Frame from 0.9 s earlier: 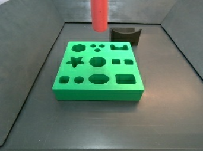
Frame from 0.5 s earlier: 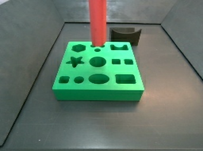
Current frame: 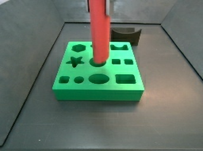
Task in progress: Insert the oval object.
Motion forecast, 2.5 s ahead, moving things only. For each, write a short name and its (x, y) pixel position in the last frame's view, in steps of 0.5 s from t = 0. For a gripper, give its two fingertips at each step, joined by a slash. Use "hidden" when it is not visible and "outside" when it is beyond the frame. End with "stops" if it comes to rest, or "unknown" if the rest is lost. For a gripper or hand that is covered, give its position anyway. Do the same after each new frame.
red oval peg: (100, 28) (99, 40) (98, 47) (99, 52) (103, 57) (106, 61)
robot gripper: (108, 16)/(89, 12) (107, 36)/(91, 29) (102, 44)/(95, 36) (99, 50)/(100, 40) (101, 57)/(105, 47) (104, 63)/(107, 53)

